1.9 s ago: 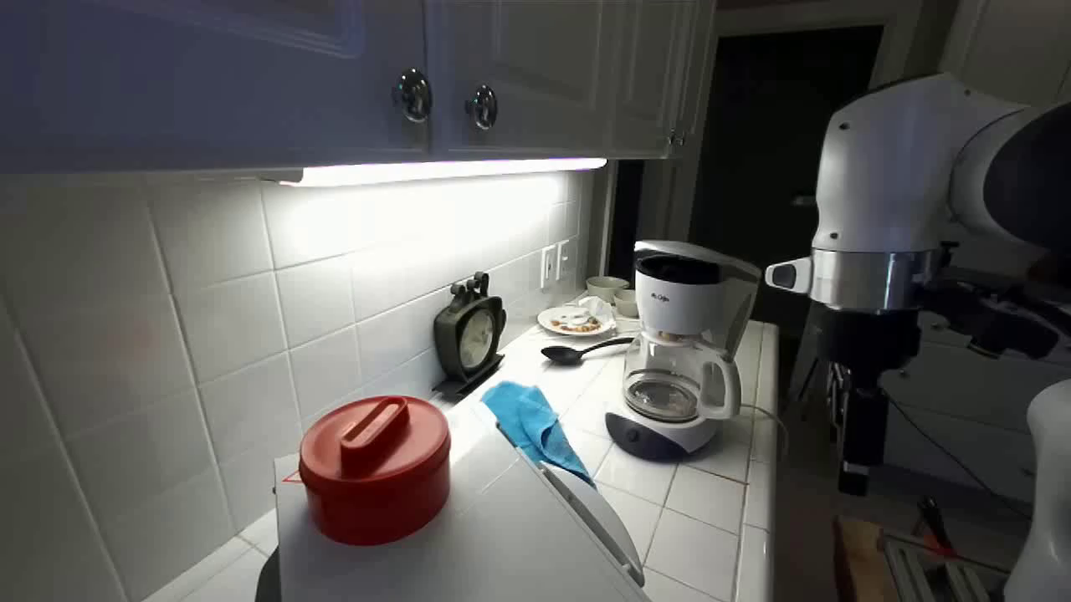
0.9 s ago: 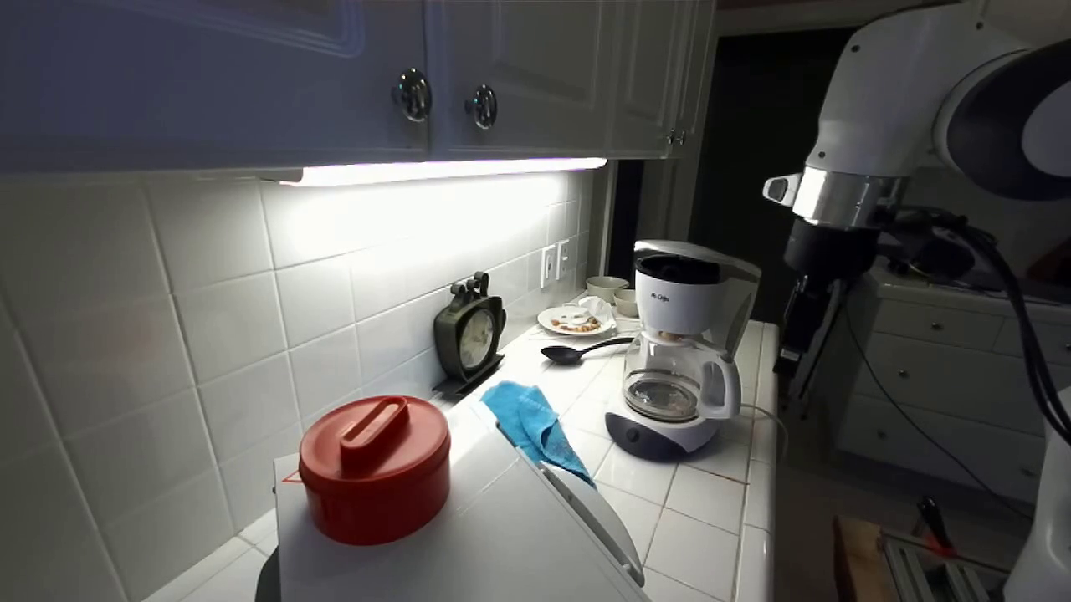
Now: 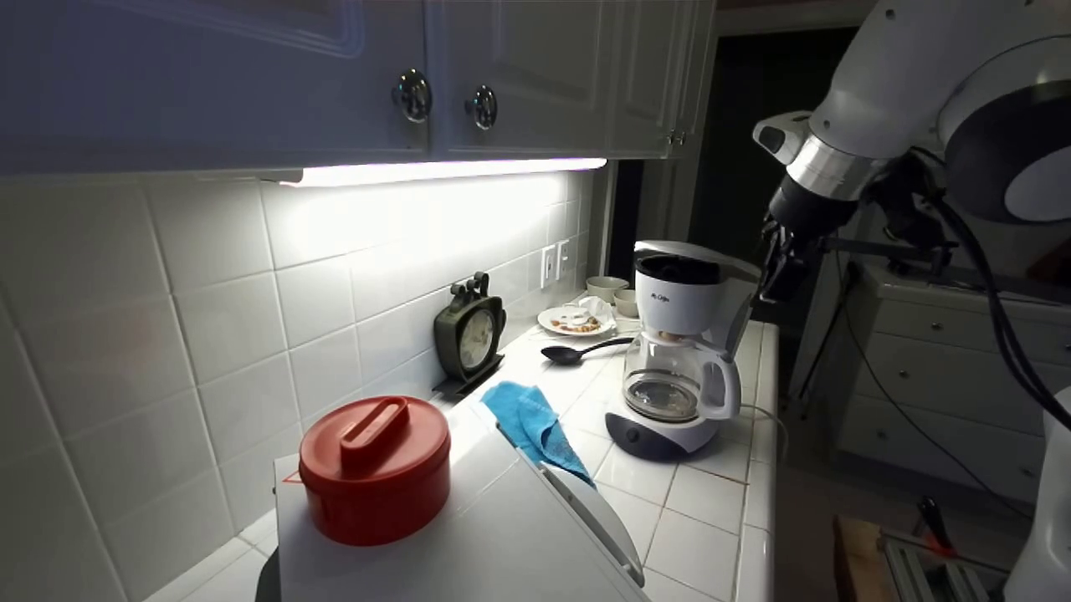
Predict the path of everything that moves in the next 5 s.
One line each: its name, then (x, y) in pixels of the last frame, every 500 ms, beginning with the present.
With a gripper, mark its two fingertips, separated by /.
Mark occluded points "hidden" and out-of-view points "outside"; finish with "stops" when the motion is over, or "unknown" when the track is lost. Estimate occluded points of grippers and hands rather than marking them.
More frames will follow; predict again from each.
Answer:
white coffee maker: (683, 350) (683, 350) (683, 350) (682, 350) (681, 350) (681, 349) (682, 340) (685, 325) (682, 347) stops
gripper: (758, 257)/(755, 302) (717, 225)/(719, 275) (717, 217)/(719, 266) (726, 215)/(727, 262) (719, 215)/(719, 262) (700, 217)/(700, 265) (714, 192)/(710, 238) (761, 152)/(749, 198) (799, 134)/(781, 178) (776, 159)/(761, 199) (735, 194)/(726, 234)

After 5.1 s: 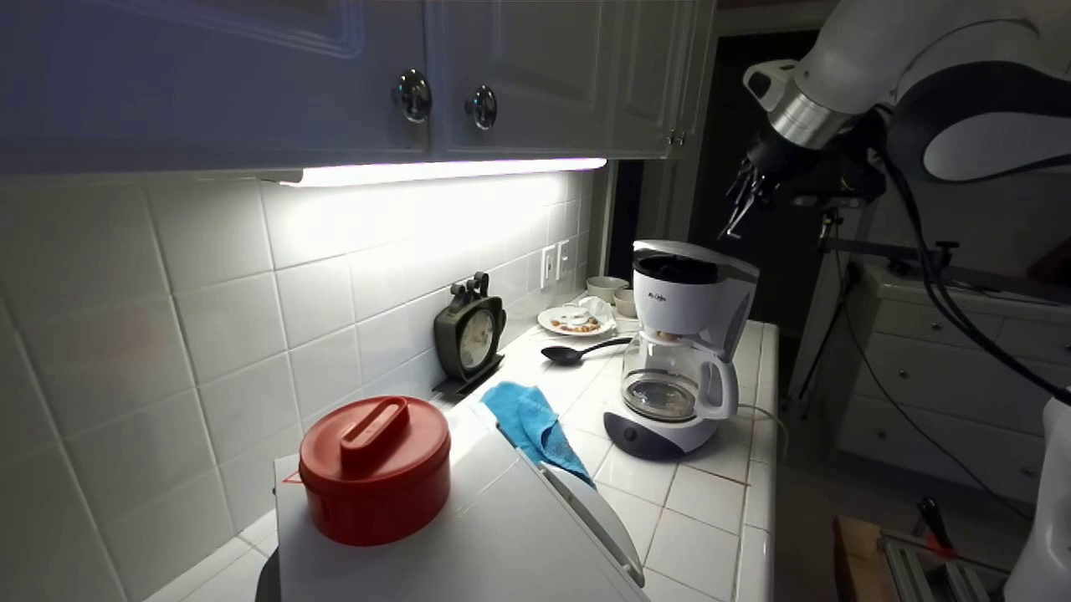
white coffee maker: (681, 350) (681, 350) (683, 339) (687, 323) (690, 309) (692, 304) (689, 320) (681, 350) stops
gripper: (731, 197)/(723, 238) (697, 214)/(691, 255) (688, 212)/(681, 252) (724, 184)/(714, 224) (762, 134)/(749, 176) (789, 123)/(776, 164) (811, 124)/(796, 164) (796, 132)/(782, 171) (724, 170)/(719, 206) (692, 221)/(693, 261) (699, 211)/(700, 253)

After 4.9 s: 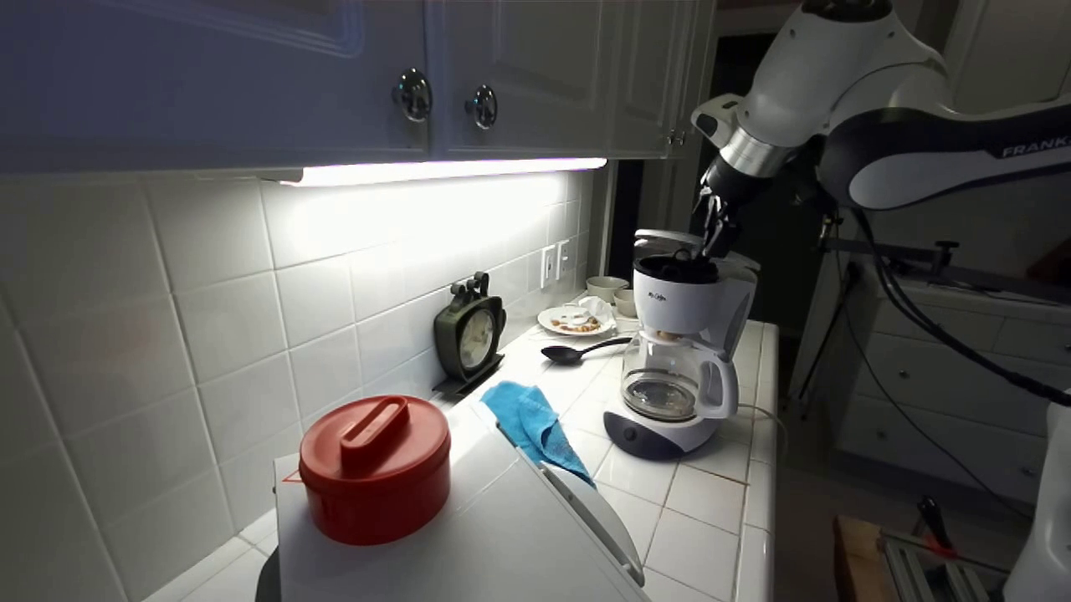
white coffee maker: (681, 346) (685, 328) (691, 304) (693, 303) (694, 304) (689, 313) (681, 350) stops
gripper: (697, 215)/(699, 257) (720, 181)/(718, 225) (768, 133)/(759, 176) (789, 141)/(778, 180) (796, 153)/(781, 189) (761, 196)/(746, 231) (747, 208)/(729, 246) (707, 203)/(693, 242) (690, 213)/(680, 252) (682, 220)/(673, 260) (703, 209)/(694, 251)

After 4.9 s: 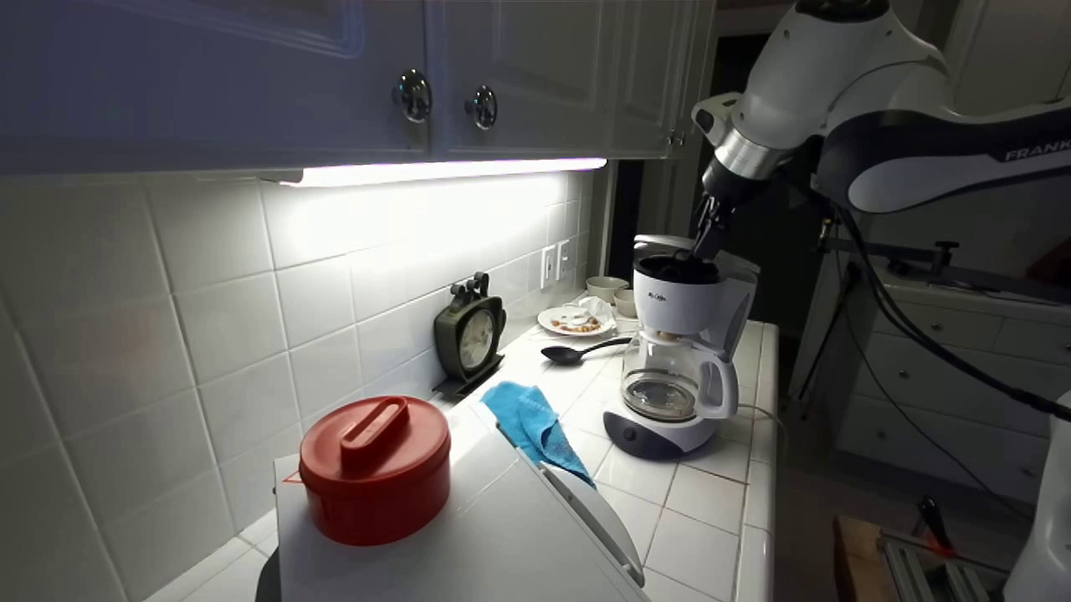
white coffee maker: (681, 348) (685, 328) (689, 310) stops
gripper: (700, 215)/(692, 256) (717, 174)/(707, 217) (745, 151)/(732, 190) (784, 121)/(766, 160) (802, 129)/(785, 166) (783, 137)/(765, 173) (735, 163)/(719, 191) (717, 222)/(703, 238) (704, 246)/(692, 262) (686, 258)/(675, 271) (676, 269)/(671, 274)

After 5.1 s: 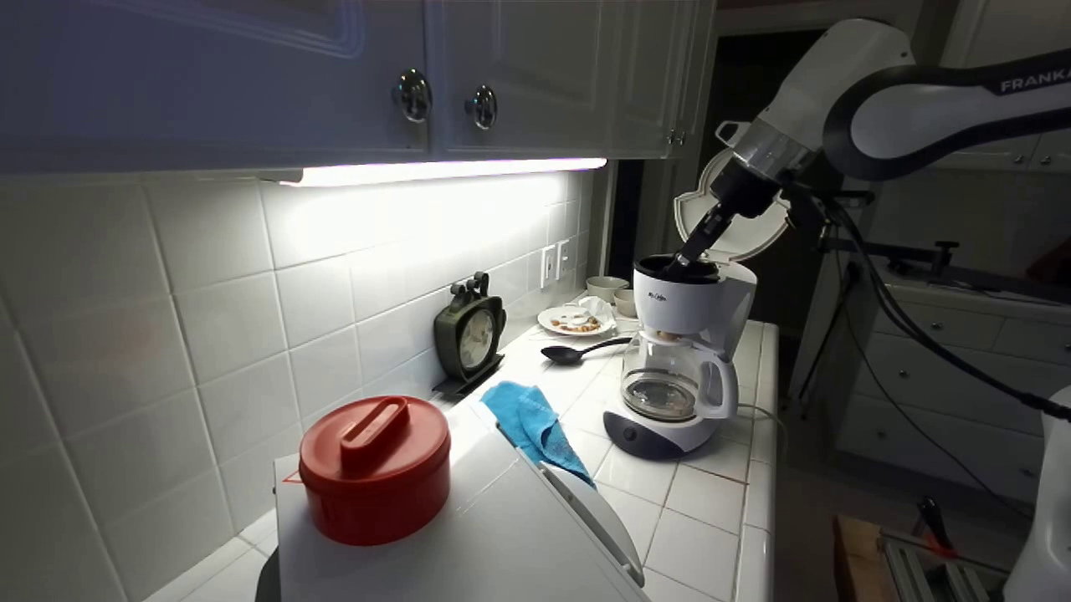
white coffee maker: (696, 308) (701, 309) (707, 308) (708, 306) (706, 307) (707, 308) (709, 308) (713, 311) stops
gripper: (675, 270)/(672, 274) (685, 267)/(685, 267) (705, 264)/(706, 265) (706, 261)/(706, 262) (703, 259)/(703, 260) (699, 257)/(699, 259) (698, 261)/(697, 262) (705, 263)/(703, 264) (711, 263)/(709, 264) (707, 255)/(706, 256) (697, 256)/(693, 258)

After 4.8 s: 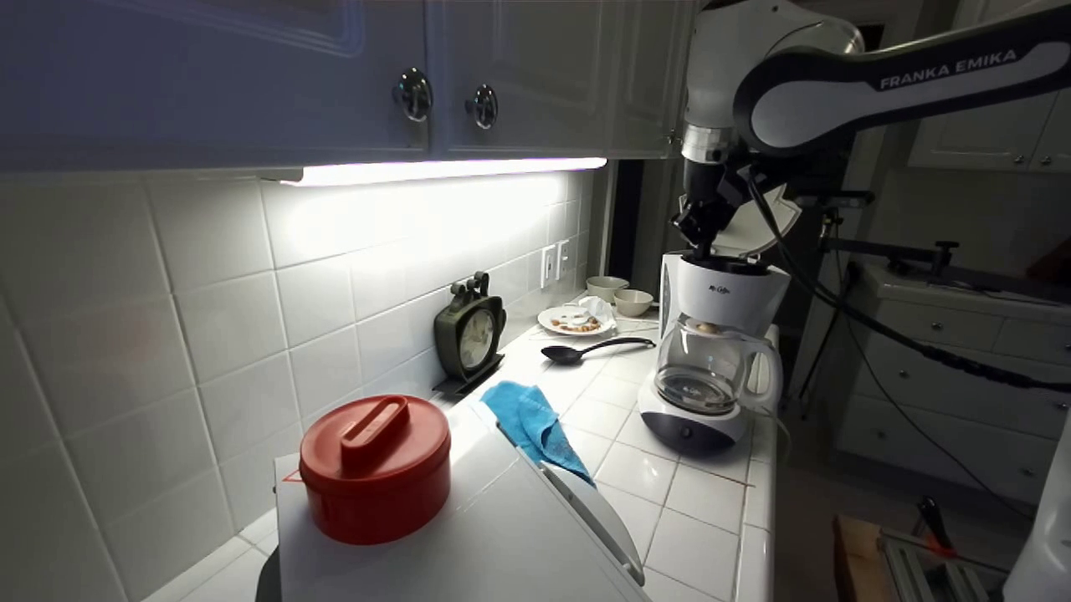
white coffee maker: (718, 309) (718, 306) (718, 304) (718, 304) (718, 304) (718, 304) (718, 304) (718, 304) (713, 303) (702, 303) (689, 303)
gripper: (702, 253)/(700, 254) (697, 248)/(682, 258) (702, 219)/(666, 241) (735, 209)/(693, 231) (759, 227)/(718, 240) (744, 235)/(708, 246) (718, 252)/(689, 265) (699, 278)/(678, 288) (683, 282)/(675, 285) (661, 278)/(656, 281) (648, 279)/(644, 281)

